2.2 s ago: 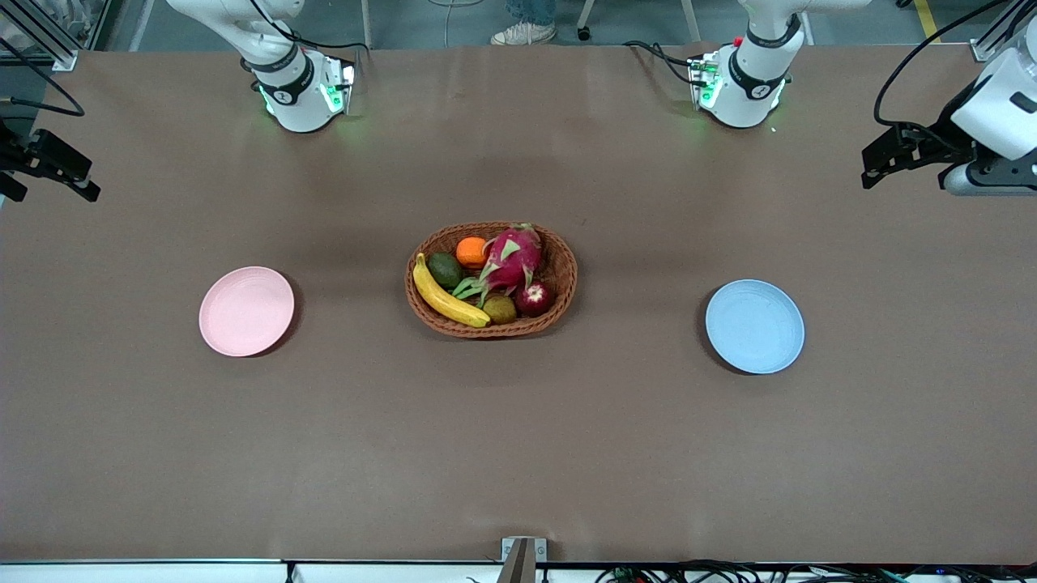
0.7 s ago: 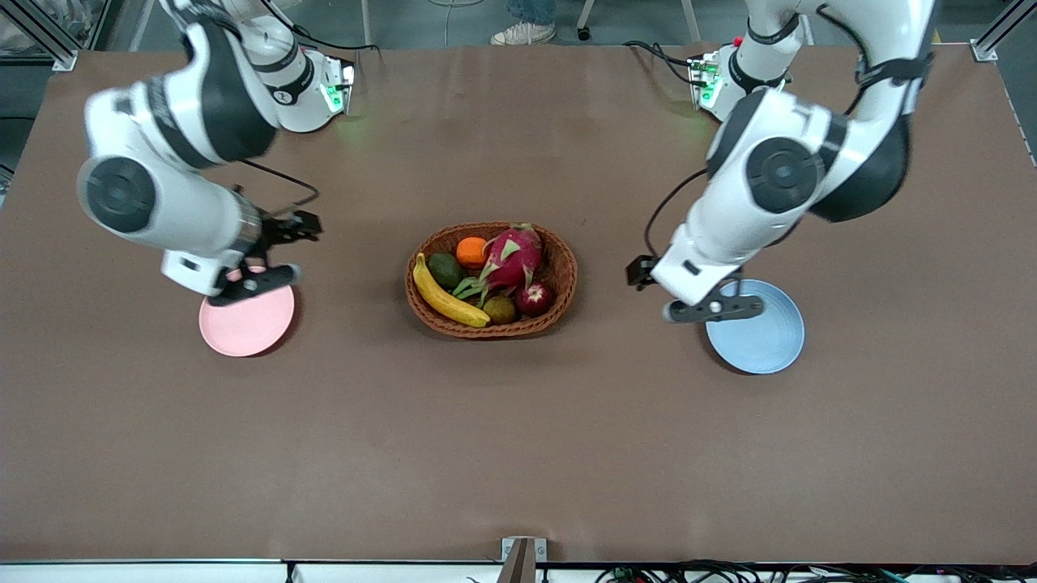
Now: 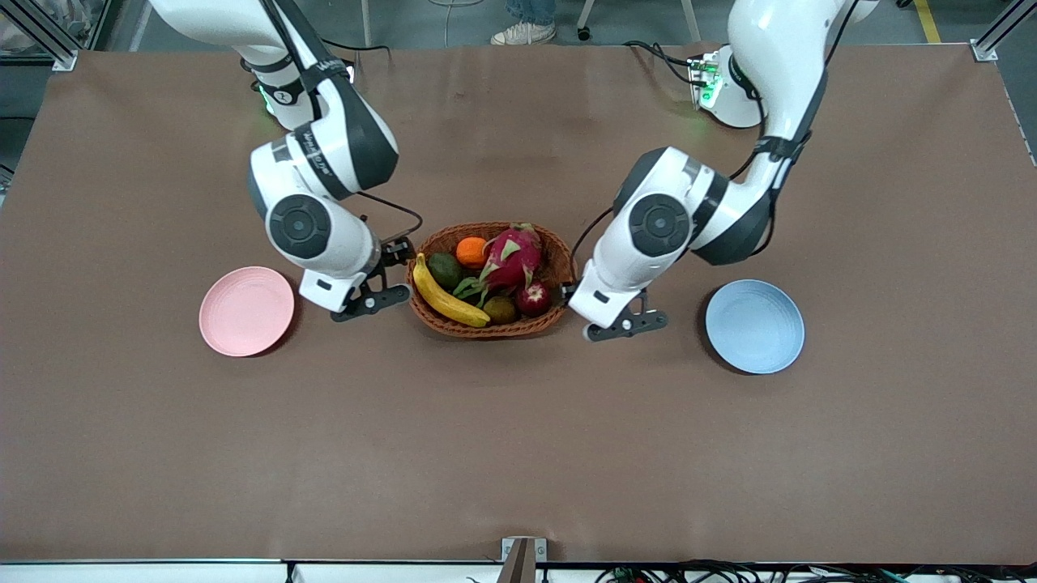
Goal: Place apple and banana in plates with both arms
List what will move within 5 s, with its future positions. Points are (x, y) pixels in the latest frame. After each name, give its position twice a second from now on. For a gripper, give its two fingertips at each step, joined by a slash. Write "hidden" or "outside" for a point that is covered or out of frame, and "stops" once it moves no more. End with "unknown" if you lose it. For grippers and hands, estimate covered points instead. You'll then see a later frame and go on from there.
red apple: (535, 298) (535, 298) hidden hidden hidden hidden hidden (582, 313) (679, 318) (753, 319) (770, 318)
robot's left gripper: (564, 303)/(611, 294) (531, 315)/(574, 305) (519, 308)/(558, 293) (517, 307)/(552, 291) (519, 306)/(551, 293) (521, 307)/(548, 295) (519, 313)/(546, 301) (559, 320)/(590, 307) (669, 328)/(702, 316) (777, 331)/(808, 323) (761, 328)/(788, 319)
robot's right gripper: (366, 272)/(404, 259) (392, 272)/(428, 265) (400, 265)/(431, 259) (407, 261)/(437, 255) (408, 260)/(436, 256) (408, 261)/(435, 257) (409, 261)/(433, 257) (410, 261)/(431, 257) (410, 261)/(430, 257) stops

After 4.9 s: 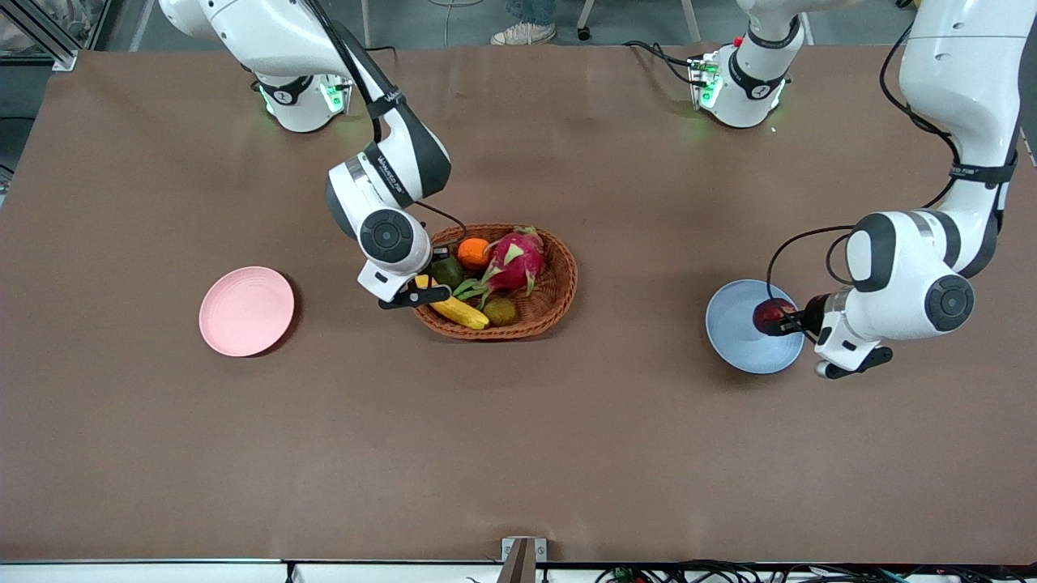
yellow banana: (446, 300) (441, 301) (336, 338) (261, 335) (250, 319) (250, 309) (256, 299) stops
robot's left gripper: (768, 327)/(796, 318) (755, 333)/(781, 323) (757, 335)/(795, 319) (820, 325)/(865, 305) (881, 269)/(940, 253) (891, 220)/(957, 213) (855, 189)/(922, 185) (849, 190)/(915, 186) (848, 191)/(914, 188) (850, 189)/(920, 187) (854, 188)/(925, 188)
robot's right gripper: (416, 260)/(422, 259) (408, 254)/(414, 253) (318, 284)/(324, 285) (242, 282)/(248, 284) (223, 264)/(228, 265) (224, 260)/(230, 261) (188, 263)/(221, 271) (87, 268)/(143, 277) (20, 271)/(87, 272) (5, 262)/(75, 263) (16, 236)/(85, 237)

